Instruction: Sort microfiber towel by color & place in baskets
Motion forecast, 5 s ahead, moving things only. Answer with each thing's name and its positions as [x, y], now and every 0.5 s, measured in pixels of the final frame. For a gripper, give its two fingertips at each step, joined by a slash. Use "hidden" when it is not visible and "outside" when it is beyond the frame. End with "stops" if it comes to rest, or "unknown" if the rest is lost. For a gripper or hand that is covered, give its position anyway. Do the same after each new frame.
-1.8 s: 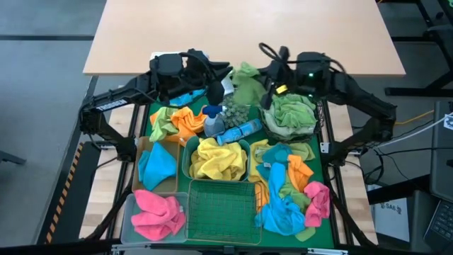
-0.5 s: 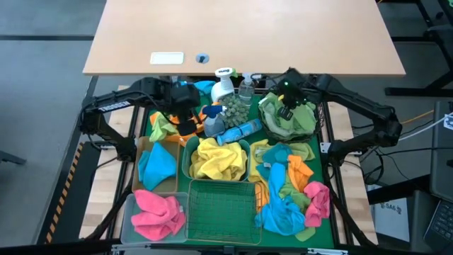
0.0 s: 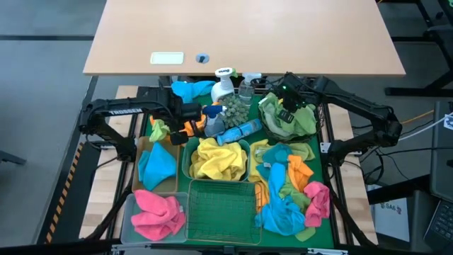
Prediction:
lime green towel: [163, 123] [163, 123] [163, 124] [163, 125] [163, 125] [174, 122] [194, 116] [216, 112] [230, 115] [238, 116] [247, 116]
robot's left gripper: [178, 121]/[179, 125] [166, 126]/[167, 133] [166, 124]/[167, 130] [167, 127]/[167, 127] [169, 125]/[169, 125] [182, 111]/[182, 111] [195, 95]/[195, 95] [216, 85]/[216, 85] [235, 90]/[235, 90] [243, 103]/[243, 103] [240, 97]/[241, 98]
robot's right gripper: [287, 105]/[288, 102] [285, 107]/[291, 97] [285, 108]/[292, 97] [284, 103]/[292, 91] [285, 96]/[294, 83] [276, 105]/[281, 93] [262, 105]/[263, 93] [245, 107]/[243, 90] [227, 110]/[229, 91] [225, 103]/[229, 88] [233, 104]/[234, 102]

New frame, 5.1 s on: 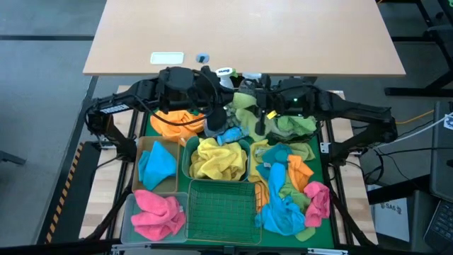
lime green towel: [249, 115] [263, 116] [276, 116] [287, 117] stops
robot's left gripper: [239, 94]/[240, 95] [233, 85]/[235, 89] [226, 92]/[228, 97] [224, 94]/[226, 99] [220, 94]/[222, 98] [196, 84]/[198, 88] [186, 74]/[189, 77] [180, 79]/[183, 81] [176, 86]/[181, 88] [183, 92]/[188, 94] [186, 95]/[190, 96]
robot's right gripper: [237, 104]/[237, 103] [268, 85]/[268, 85] [281, 77]/[281, 76] [281, 108]/[281, 108] [283, 115]/[283, 115] [281, 115]/[286, 110] [284, 115]/[292, 107] [285, 108]/[294, 100] stops

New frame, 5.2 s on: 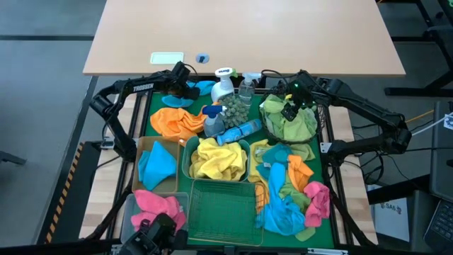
blue towel: [186, 94] [186, 94] [185, 88] [162, 93] [149, 124] [148, 144] [155, 155] [158, 163] [157, 163] stops
robot's left gripper: [187, 95]/[189, 96] [187, 94]/[187, 94] [177, 73]/[177, 73] [152, 62]/[152, 62] [135, 102]/[135, 102] [149, 117]/[149, 117] [151, 158]/[151, 158] [139, 167]/[140, 168] [137, 164]/[141, 166] [166, 142]/[170, 143] [172, 145]/[175, 146]

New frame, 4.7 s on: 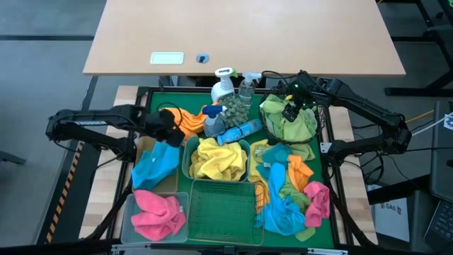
orange towel: [187, 124] [187, 124] [187, 124] [187, 124] [187, 124] [187, 125] [186, 125] [186, 125] [186, 122] [186, 115] [204, 141]
robot's left gripper: [175, 138]/[179, 140] [166, 152]/[169, 153] [159, 160]/[161, 161] [173, 138]/[176, 140] [176, 123]/[179, 126] [182, 109]/[187, 114] [183, 111]/[187, 117] [184, 114]/[184, 114] [182, 110]/[182, 110] [179, 100]/[179, 100] [181, 103]/[181, 103]
robot's right gripper: [286, 109]/[294, 100] [286, 109]/[295, 100] [286, 109]/[295, 100] [286, 109]/[295, 100] [286, 109]/[294, 100] [286, 116]/[292, 107] [289, 120]/[293, 110] stops

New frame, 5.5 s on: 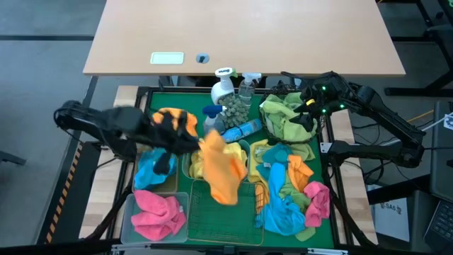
orange towel: [222, 167] [225, 201] [230, 209] [234, 213] [237, 215] stops
orange towel with tag: [299, 172] [299, 172] [299, 172] [299, 172] [299, 172] [299, 172] [299, 172] [298, 172] [296, 172] [279, 161] [248, 188]
olive green towel: [297, 200] [297, 200] [297, 200] [297, 200] [297, 200] [297, 200] [297, 200] [297, 200] [296, 200] [285, 191] [285, 191]
robot's left gripper: [206, 147]/[206, 147] [230, 193]/[230, 193] [234, 206]/[234, 208] [228, 209]/[229, 215] [233, 196]/[232, 203] [226, 156]/[225, 164] [224, 141]/[224, 149] [224, 136]/[224, 144] [214, 126]/[214, 134] [202, 120]/[202, 128] [202, 125]/[203, 132]
robot's right gripper: [290, 121]/[294, 112] [290, 126]/[292, 117] [290, 126]/[293, 117] [290, 125]/[293, 116] [293, 139]/[295, 130] [290, 156]/[296, 146] [286, 167]/[295, 158] [291, 169]/[296, 163] [290, 167]/[290, 166] [272, 152]/[272, 151] [260, 178]/[260, 178]

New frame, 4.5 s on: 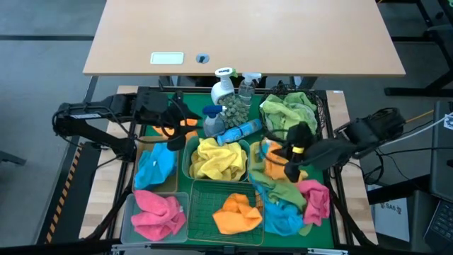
orange towel with tag: [279, 161] [248, 188] [234, 220] [232, 217] [232, 217] [232, 217] [231, 216] [229, 214] [226, 214] stops
robot's left gripper: [202, 120]/[202, 128] [202, 125]/[203, 132] [204, 129]/[205, 136] stops
robot's right gripper: [272, 152]/[272, 151] [260, 178]/[260, 178] [244, 209]/[243, 209] [234, 185]/[234, 185] [238, 197]/[238, 196] [238, 208]/[237, 202] [244, 207]/[242, 198] [258, 176]/[259, 166] [273, 178]/[273, 168] [279, 181]/[277, 172] [276, 182]/[274, 173]

